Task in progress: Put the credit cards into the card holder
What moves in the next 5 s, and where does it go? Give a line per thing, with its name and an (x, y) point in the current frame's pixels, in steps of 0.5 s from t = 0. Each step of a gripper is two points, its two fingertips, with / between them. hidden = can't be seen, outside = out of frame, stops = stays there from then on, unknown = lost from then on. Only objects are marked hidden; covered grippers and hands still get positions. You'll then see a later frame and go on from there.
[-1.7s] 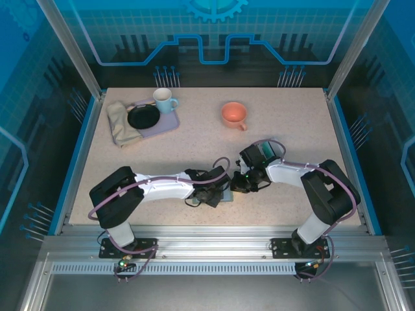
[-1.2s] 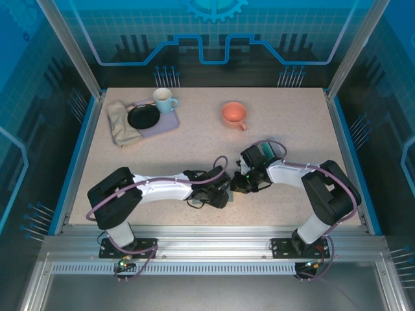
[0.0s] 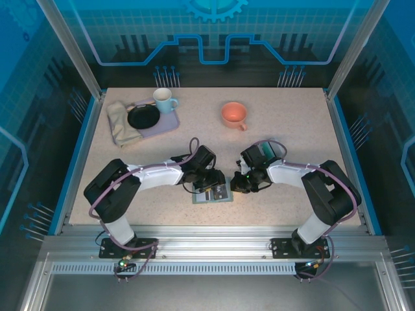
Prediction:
clear plastic card box: (265, 155) (265, 155) (265, 155) (265, 155) (265, 155) (265, 155) (265, 155) (265, 155) (265, 155) (257, 158) (250, 160)
green credit card: hidden hidden hidden hidden hidden hidden (267, 154) (267, 154) (267, 154) (258, 156) (252, 158)
black VIP card: hidden hidden hidden hidden hidden hidden (259, 157) (259, 157) (259, 157) (251, 159) (244, 162)
robot's left gripper: (213, 188)/(223, 184) (212, 189)/(224, 186) (209, 189)/(221, 186) (213, 189)/(223, 186) (214, 188)/(225, 186) (212, 180)/(225, 177) (199, 169)/(214, 164) (200, 172)/(216, 166) stops
robot's right gripper: (232, 190)/(234, 190) (232, 190)/(234, 190) (232, 190)/(234, 190) (232, 190)/(234, 190) (232, 190)/(234, 190) (239, 181)/(250, 183) (264, 147)/(273, 147) (266, 151)/(273, 149) (267, 154)/(274, 152) (261, 155)/(266, 154) (250, 160)/(258, 157)

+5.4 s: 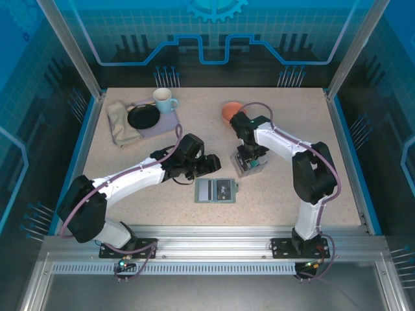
green credit card: (251, 159) (252, 158) (254, 157) (255, 156) (251, 155) (232, 151) (223, 151) (224, 160) (225, 178) (232, 187) (233, 189)
robot's left gripper: (202, 172)/(217, 166) (202, 172)/(217, 167) (202, 173)/(218, 168) (202, 173)/(218, 168) (203, 173)/(218, 167) (213, 159)/(222, 149) (220, 154)/(223, 150) (221, 152)/(222, 150) (196, 172)/(207, 165) (189, 188)/(201, 183) (192, 193)/(203, 189)
robot's right gripper: (251, 159)/(257, 156) (252, 157)/(258, 154) (254, 156)/(257, 154) (256, 154)/(257, 153) (254, 149)/(255, 149) (236, 152)/(237, 152) (229, 150)/(229, 151) (228, 149)/(228, 150) (233, 172)/(233, 172) (236, 189)/(236, 189) (236, 189)/(236, 189)

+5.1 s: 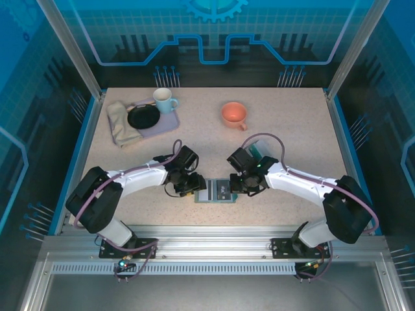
green credit card: (233, 189) (233, 189) (234, 189) (235, 190) (234, 190) (232, 187) (230, 184) (226, 185) (222, 187) (216, 189) (215, 189)
robot's right gripper: (236, 188)/(237, 188) (237, 189)/(237, 189) (236, 187)/(236, 188) (238, 189)/(238, 189) (237, 189)/(237, 189) (235, 189)/(235, 189) (230, 184)/(230, 184) (222, 185)/(223, 186) (225, 184)/(225, 184) (220, 188)/(220, 188) (220, 187)/(220, 187)

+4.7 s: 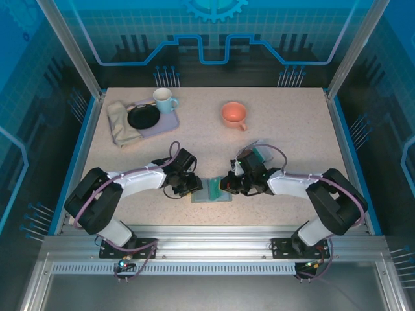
green credit card: (215, 189) (215, 189) (214, 187) (213, 188) (208, 188) (204, 188) stops
robot's left gripper: (192, 192)/(199, 189) (193, 192)/(198, 190) (193, 192)/(198, 190) (193, 192)/(198, 190) (193, 192)/(199, 190) (193, 192)/(200, 190) (193, 192)/(199, 190) (191, 191)/(198, 189) (192, 181)/(204, 177) (209, 180)/(222, 177) (208, 179)/(221, 176)
robot's right gripper: (220, 188)/(220, 188) (220, 188)/(220, 188) (219, 186)/(219, 186) (218, 188)/(218, 188) (213, 188)/(213, 188) (207, 188)/(209, 189) (209, 190)/(210, 190) (212, 186)/(217, 187) (241, 155)/(251, 152) (247, 161)/(255, 157) (248, 160)/(255, 156)

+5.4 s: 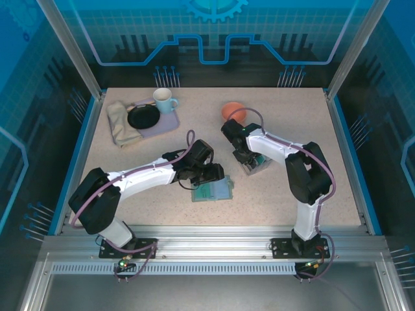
black VIP card: (250, 161) (252, 159) (247, 154) (233, 153) (221, 154) (218, 155) (215, 158) (214, 161) (213, 161) (213, 163) (207, 178)
robot's left gripper: (208, 180)/(221, 176) (208, 180)/(221, 177) (206, 179)/(219, 175) (213, 166)/(221, 158) (215, 159)/(218, 154) (216, 156)/(217, 154) (211, 162)/(211, 162) (211, 163)/(211, 163) (210, 164)/(212, 161) (210, 163)/(210, 162) (204, 179)/(204, 179)
robot's right gripper: (249, 158)/(255, 154) (251, 156)/(253, 154) (250, 152)/(251, 152) (231, 157)/(231, 157) (227, 153)/(228, 153) (227, 154)/(227, 154) (226, 159)/(230, 162) (218, 162)/(221, 164) (219, 160)/(220, 160) (220, 161)/(221, 161) (222, 179)/(234, 181)

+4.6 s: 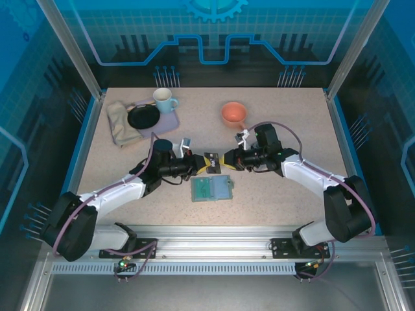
black VIP card: (213, 163) (207, 180) (209, 186) (214, 187) (218, 187) (220, 188) stops
robot's left gripper: (209, 164)/(209, 164) (205, 181)/(205, 181) (206, 187)/(206, 187) (211, 188)/(211, 188) (215, 189)/(217, 188) (216, 189)/(219, 187) (212, 190)/(215, 189) (215, 189)/(216, 189) (214, 192)/(218, 190) (204, 188)/(213, 184) (203, 179)/(213, 175)
robot's right gripper: (221, 162)/(222, 163) (223, 182)/(236, 184) (224, 186)/(237, 187) (229, 187)/(234, 187) (230, 187)/(232, 187) (231, 188)/(233, 188) (231, 188)/(232, 188) (231, 188)/(232, 189) (230, 189)/(233, 189) (240, 160)/(249, 160) (258, 150)/(274, 148)

